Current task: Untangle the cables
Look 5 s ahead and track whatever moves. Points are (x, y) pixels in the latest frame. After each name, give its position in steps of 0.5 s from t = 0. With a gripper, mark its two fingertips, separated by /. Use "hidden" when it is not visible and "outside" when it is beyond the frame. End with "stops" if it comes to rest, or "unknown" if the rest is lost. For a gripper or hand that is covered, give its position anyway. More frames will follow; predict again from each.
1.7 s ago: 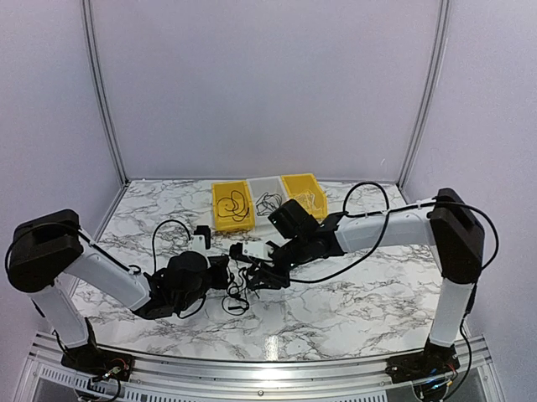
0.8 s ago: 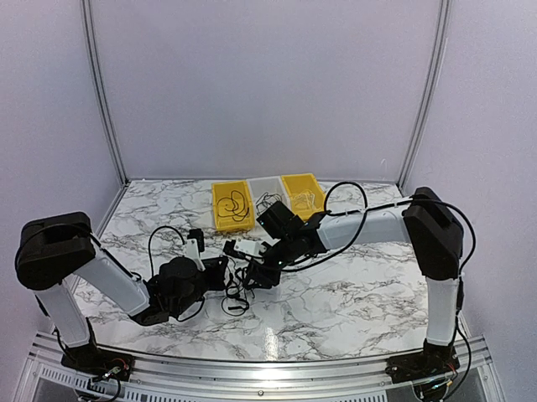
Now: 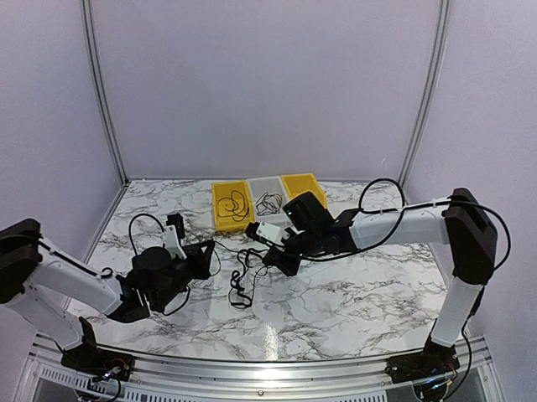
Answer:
thin black cable: (240, 268) (236, 218) (243, 158) (212, 159) (223, 162) (206, 165) (167, 136) (202, 149) (228, 154) (227, 164) (234, 176)
thick black cable: (243, 275) (264, 252) (284, 244) (258, 252) (262, 259) (264, 265) (265, 263) (278, 265) stops
robot's left gripper: (213, 243)/(213, 243) (182, 161)/(182, 161) (188, 78)/(188, 78) (183, 41)/(183, 41) (188, 67)/(188, 67) (184, 89)/(184, 89) (145, 36)/(145, 36) (186, 63)/(186, 63) (213, 75)/(213, 75) (212, 99)/(212, 99) (223, 123)/(223, 123)
robot's right gripper: (266, 261)/(266, 260) (291, 258)/(291, 258) (303, 241)/(303, 240) (313, 251)/(318, 245) (269, 242)/(273, 226) (265, 269)/(269, 252) (275, 264)/(276, 262) (302, 267)/(306, 252) (320, 271)/(325, 251) (320, 272)/(325, 253) (320, 275)/(325, 256)

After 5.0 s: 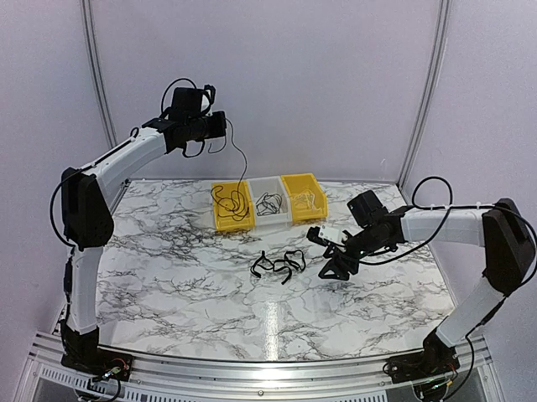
thin black cable: (235, 178) (236, 181) (227, 196) (226, 198) (233, 197) (232, 200) (230, 200) (229, 199) hidden (229, 199) (229, 199)
robot's left gripper: (224, 124)/(224, 124) (230, 126)/(230, 126) (212, 170)/(212, 170) (219, 175)/(219, 175) (244, 175)/(244, 175) (230, 185)/(231, 185) (216, 190)/(229, 189) (206, 174)/(222, 175) (255, 222)/(271, 229) (250, 253)/(263, 255) (263, 249)/(263, 249)
robot's right gripper: (320, 276)/(325, 257) (321, 277)/(325, 259) (321, 279)/(325, 260) (321, 284)/(325, 265) (322, 285)/(326, 267) (322, 288)/(326, 269) (322, 288)/(326, 270) (323, 268)/(328, 248) (310, 256)/(317, 241) (311, 249)/(319, 233) (316, 255)/(323, 237)

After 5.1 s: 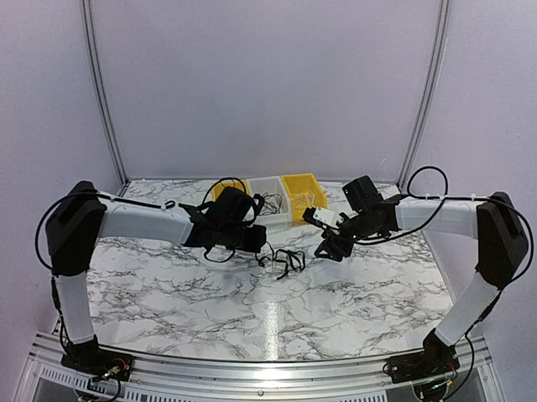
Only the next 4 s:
thick black cable: (281, 259) (256, 214) (246, 197) (242, 169) (230, 172) (228, 192) (230, 202) (230, 206) (230, 207)
robot's left gripper: (265, 241)/(265, 241) (255, 163)/(255, 163) (239, 136)/(239, 136) (237, 93)/(237, 93) (222, 95)/(222, 95) (224, 155)/(224, 155) (230, 187)/(230, 187) (226, 194)/(236, 196) (204, 158)/(222, 160)
robot's right gripper: (316, 254)/(323, 237) (319, 251)/(327, 233) (319, 251)/(328, 233) (320, 251)/(329, 233) (321, 251)/(329, 232) (321, 251)/(329, 233) (321, 254)/(328, 235) (321, 256)/(328, 237) (327, 236)/(337, 217)

